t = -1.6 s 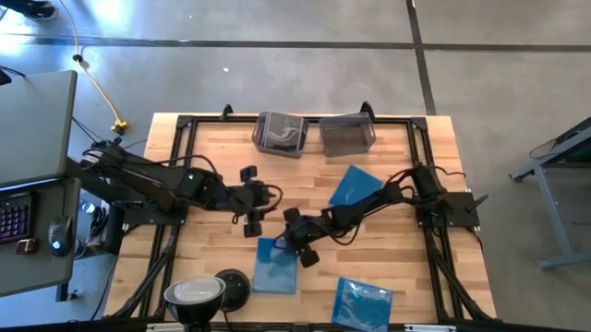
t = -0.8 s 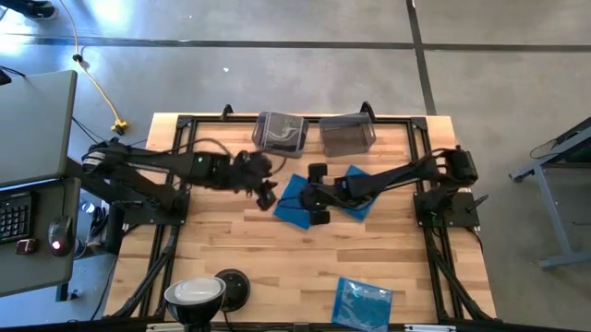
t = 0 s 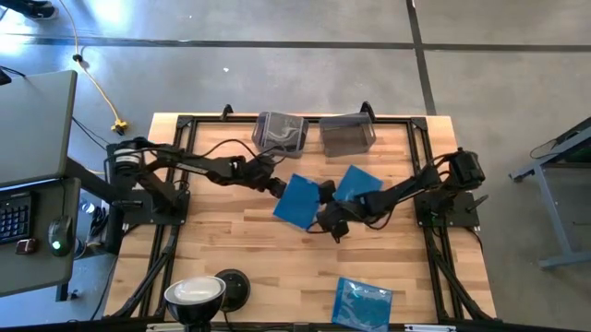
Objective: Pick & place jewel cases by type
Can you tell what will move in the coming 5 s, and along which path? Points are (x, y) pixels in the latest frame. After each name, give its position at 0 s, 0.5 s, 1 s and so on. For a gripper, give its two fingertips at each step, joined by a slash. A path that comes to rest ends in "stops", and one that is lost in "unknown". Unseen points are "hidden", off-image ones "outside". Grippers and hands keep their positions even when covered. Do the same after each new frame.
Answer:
blue plastic sleeve case: (299, 201) (299, 202) (298, 202) (296, 201) (300, 198) (305, 211) (310, 225) (314, 235) (314, 235) (316, 232) (319, 230)
robot's left gripper: (277, 183)/(284, 186) (282, 188)/(288, 191) (284, 190)/(289, 192) (285, 197)/(291, 199) (293, 198)/(297, 200) (302, 202)/(305, 205) (302, 206)/(302, 207) (285, 233)/(289, 235) (292, 228)/(297, 229) (293, 231)/(298, 231) (299, 227)/(304, 228)
robot's right gripper: (316, 212)/(313, 203) (319, 210)/(315, 202) (317, 208)/(312, 201) (315, 207)/(310, 199) (317, 197)/(313, 190) (324, 183)/(321, 177) (328, 181)/(326, 176) (326, 213)/(323, 207) (341, 238)/(335, 233) (332, 235)/(326, 230) (330, 221)/(325, 217)

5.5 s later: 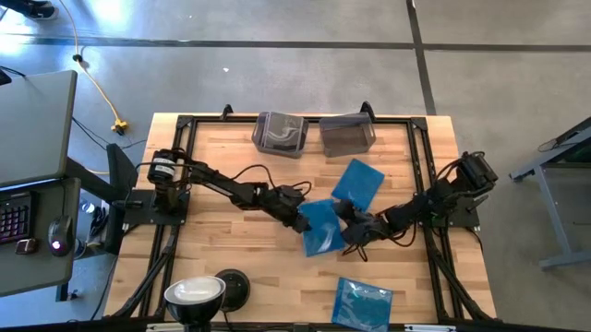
blue plastic sleeve case: (321, 227) (332, 201) (343, 153) (346, 127) stops
blue plastic sleeve case: (358, 185) (358, 185) (358, 185) (358, 185) (358, 185) (358, 185) (358, 186) (358, 186) (357, 190) (355, 201) (353, 211)
robot's left gripper: (310, 224)/(312, 225) (321, 213)/(322, 213) (341, 153)/(342, 154) (335, 122)/(336, 124) (328, 125)/(331, 128) (329, 103)/(336, 109) (331, 140)/(336, 147) (324, 184)/(328, 192) (323, 193)/(327, 201) (316, 202)/(319, 210) (333, 190)/(338, 198)
robot's right gripper: (333, 211)/(329, 207) (349, 190)/(348, 187) (369, 173)/(376, 165) (367, 174)/(375, 165) (364, 178)/(371, 168) (361, 183)/(367, 172) (358, 187)/(363, 177) (357, 197)/(358, 189) (353, 205)/(355, 197) (345, 226)/(345, 218) (367, 225)/(366, 217)

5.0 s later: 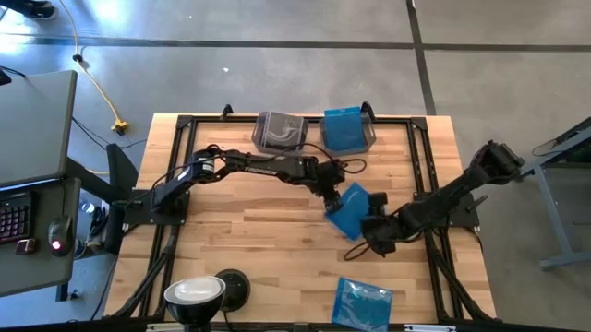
blue plastic sleeve case: (353, 211) (352, 211) (351, 211) (351, 211) (349, 211) (351, 208) (348, 191) (351, 185) (356, 187) (354, 164) (350, 134)
robot's left gripper: (333, 190)/(338, 198) (341, 196)/(345, 202) (339, 198)/(343, 204) (337, 191)/(341, 196) (336, 197)/(341, 204) (339, 199)/(343, 205) (344, 186)/(348, 193) (342, 185)/(345, 191) (343, 187)/(344, 188) (347, 163)/(348, 164) (346, 125)/(347, 126)
robot's right gripper: (367, 225)/(366, 217) (367, 226)/(365, 216) (368, 226)/(366, 216) (367, 227)/(365, 217) (363, 225)/(362, 216) (361, 222)/(360, 212) (358, 203)/(360, 193) (352, 194)/(354, 185) (351, 194)/(354, 186) (350, 200)/(353, 191) (351, 203)/(354, 194)

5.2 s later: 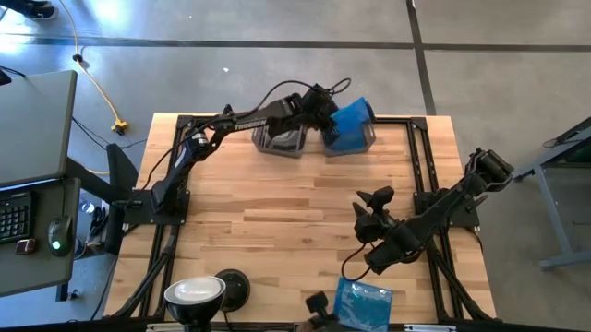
shiny blue plastic sleeve case: (362, 305) (362, 305) (362, 305) (362, 305) (357, 294) (347, 266) (344, 255) (344, 255) (342, 252) (338, 246) (340, 243)
robot's left gripper: (335, 122)/(336, 123) (329, 120)/(332, 125) (323, 98)/(329, 108) (338, 143)/(339, 154) (338, 162)/(339, 174) (322, 146)/(326, 157) (313, 198)/(316, 207) (315, 228)/(321, 235) (321, 234)/(327, 239) (321, 234)/(327, 239) (331, 239)/(335, 245)
robot's right gripper: (353, 202)/(357, 193) (355, 204)/(357, 194) (356, 224)/(357, 213) (360, 291)/(355, 279) (355, 293)/(351, 283) (344, 230)/(344, 222) (355, 248)/(353, 240) (368, 284)/(364, 276) (361, 268)/(358, 262) (352, 259)/(349, 254) (359, 257)/(355, 252)

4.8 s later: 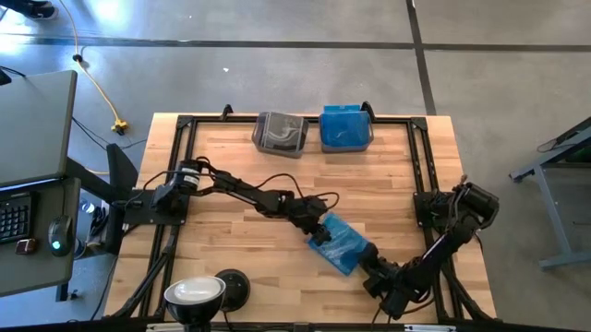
shiny blue plastic sleeve case: (339, 243) (341, 243) (345, 243) (353, 217) (368, 143) (357, 134) (346, 125) (338, 118) (343, 125) stops
robot's left gripper: (325, 236)/(330, 241) (333, 240)/(337, 246) (332, 242)/(333, 244) (341, 219)/(341, 220) (356, 150)/(356, 151) (334, 119)/(335, 120) (329, 122)/(333, 125) (319, 113)/(327, 119) (322, 113)/(331, 119) (299, 97)/(307, 106) (249, 123)/(255, 135)
robot's right gripper: (356, 257)/(353, 252) (360, 255)/(357, 250) (360, 255)/(358, 251) (366, 249)/(365, 246) (364, 238)/(364, 234) (362, 228)/(363, 222) (360, 224)/(361, 218) (360, 225)/(361, 219) (360, 223)/(361, 217) (362, 219)/(363, 214) (378, 181)/(384, 173)

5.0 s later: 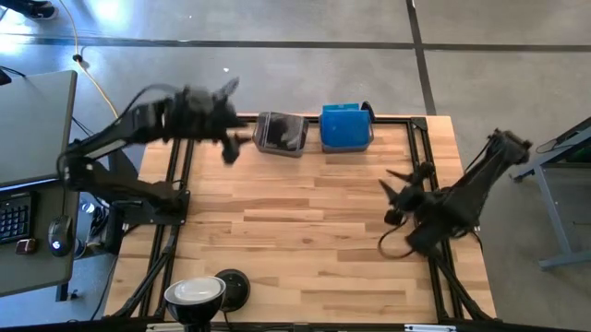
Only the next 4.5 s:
robot's left gripper: (249, 123)/(255, 135) (242, 167)/(244, 180) (230, 176)/(229, 190) (235, 176)/(235, 189) (237, 186)/(235, 199) stops
robot's right gripper: (378, 181)/(384, 173) (380, 191)/(382, 182) (389, 205)/(389, 195) (381, 212)/(380, 203) stops

